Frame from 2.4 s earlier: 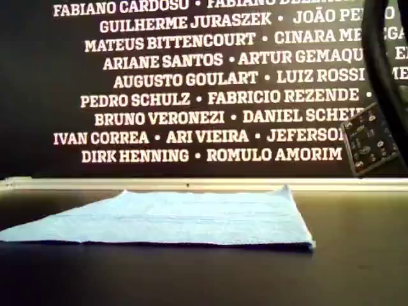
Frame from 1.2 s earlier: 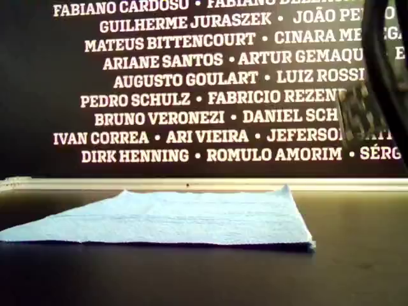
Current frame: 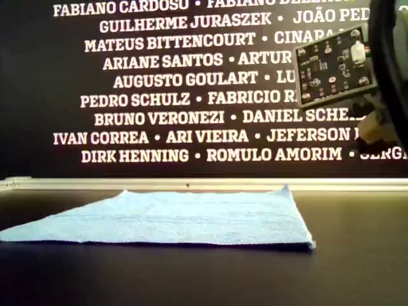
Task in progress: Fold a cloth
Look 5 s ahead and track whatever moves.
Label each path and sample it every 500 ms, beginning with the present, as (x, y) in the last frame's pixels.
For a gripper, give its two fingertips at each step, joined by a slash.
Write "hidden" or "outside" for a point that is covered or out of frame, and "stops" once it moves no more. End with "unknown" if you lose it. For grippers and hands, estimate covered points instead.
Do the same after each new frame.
light blue cloth: (186, 217) (186, 217) (186, 217) (185, 217) (184, 217) (184, 217) (184, 217) (184, 217) (184, 217) (169, 215) (163, 209)
left gripper: outside outside outside outside outside (17, 240)/(43, 198) (19, 240)/(43, 204) (21, 239)/(30, 222) (21, 239)/(25, 227) outside outside
right gripper: (357, 152)/(352, 117) (355, 188)/(348, 156) (317, 220)/(308, 191) (292, 234)/(281, 209) (290, 239)/(278, 216) (287, 241)/(275, 220) (285, 242)/(274, 221) (284, 241)/(278, 230) (283, 241)/(280, 234) (288, 229)/(284, 223) (287, 200)/(283, 195)

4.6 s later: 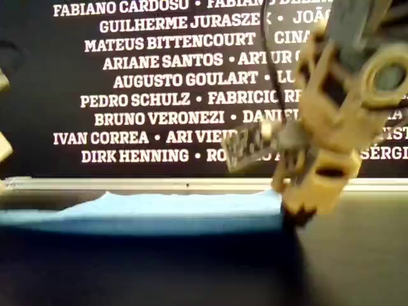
light blue cloth: (166, 214) (162, 207) (161, 207) (173, 199) (182, 197) (186, 199) (187, 202) (181, 205) stops
left gripper: outside outside (39, 181)/(44, 175) (75, 180)/(80, 176) (97, 185)/(102, 181) (100, 193)/(108, 188) (104, 190)/(114, 174) (89, 169)/(97, 158) outside outside outside
right gripper: (289, 226)/(285, 221) (286, 194)/(282, 189) (272, 177)/(268, 172) (272, 166)/(269, 162) (270, 165)/(267, 160) (271, 168)/(268, 163) (272, 170)/(266, 156) (281, 155)/(276, 141) (304, 91)/(300, 76) (340, 79)/(335, 60) (381, 107)/(375, 86)

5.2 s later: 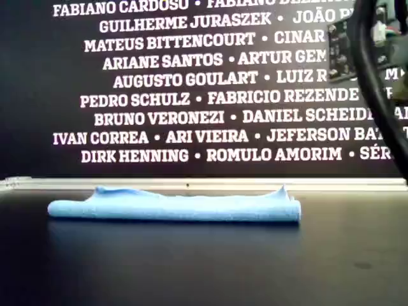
light blue cloth: (178, 206) (178, 206) (178, 206) (178, 206) (178, 206) (178, 206) (178, 206) (177, 208) (171, 212) (168, 216) (168, 220)
left gripper: outside outside (0, 215)/(24, 186) (30, 219)/(54, 189) (45, 218)/(64, 186) (50, 218)/(69, 187) (53, 218)/(63, 200) (49, 220)/(53, 210) (32, 224)/(37, 216) (18, 228)/(23, 220) outside
right gripper: (397, 119)/(390, 96) (351, 175)/(346, 154) (289, 219)/(282, 195) (272, 212)/(267, 189) (274, 222)/(267, 198) (271, 219)/(266, 197) (272, 219)/(268, 206) (274, 220)/(271, 213) (281, 215)/(279, 208) (291, 210)/(287, 201) (297, 212)/(293, 196)

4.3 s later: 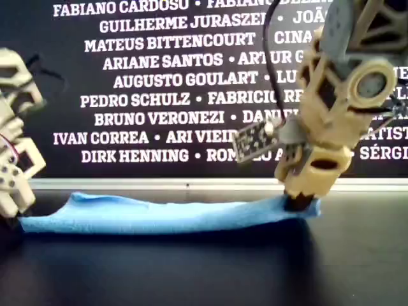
light blue cloth: (168, 215) (168, 218) (168, 222) (170, 225) stops
right gripper: (288, 210)/(285, 203) (295, 211)/(290, 198) (301, 213)/(296, 193) (312, 210)/(305, 186) (321, 174)/(314, 146) (322, 144)/(317, 111) (356, 217)/(340, 179) (356, 250)/(337, 219) (346, 255)/(325, 226) (335, 249)/(319, 223) (331, 240)/(325, 231)

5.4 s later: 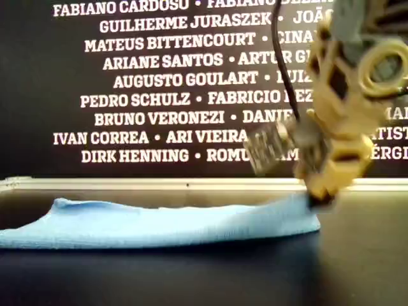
light blue cloth: (161, 223) (143, 219) (119, 213) (102, 216) (96, 221) stops
right gripper: (314, 208)/(309, 200) (207, 179)/(202, 172) (116, 162)/(111, 156) (64, 188)/(57, 180) (106, 169)/(98, 158) (196, 102)/(189, 89) (250, 62)/(244, 47) outside outside outside outside

